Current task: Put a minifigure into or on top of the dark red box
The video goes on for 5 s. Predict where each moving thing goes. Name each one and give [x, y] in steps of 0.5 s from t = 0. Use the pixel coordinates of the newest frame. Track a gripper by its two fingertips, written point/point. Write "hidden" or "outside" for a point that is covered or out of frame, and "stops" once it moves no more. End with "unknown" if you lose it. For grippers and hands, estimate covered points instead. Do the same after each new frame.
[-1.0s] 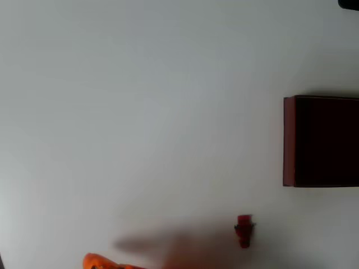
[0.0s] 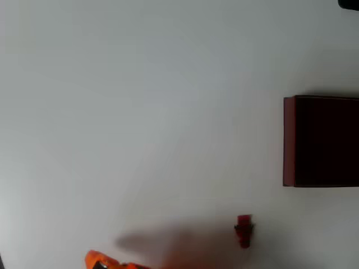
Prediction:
orange robot gripper: [87, 258]/[90, 252] [123, 233]/[130, 226] [177, 224]/[188, 218] [214, 222]/[234, 219] [224, 212]/[246, 212] [243, 226]/[264, 227] [240, 231]/[262, 234] [233, 232]/[255, 236] [233, 232]/[253, 234] [233, 231]/[250, 233] [234, 230]/[249, 231]

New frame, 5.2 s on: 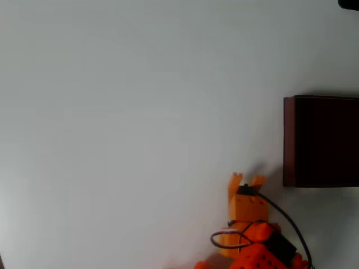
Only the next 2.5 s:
orange robot gripper: [235, 229]/[249, 230] [239, 218]/[253, 220] [283, 184]/[297, 183] [307, 158]/[323, 155] [274, 152]/[289, 143] [136, 243]/[153, 200]

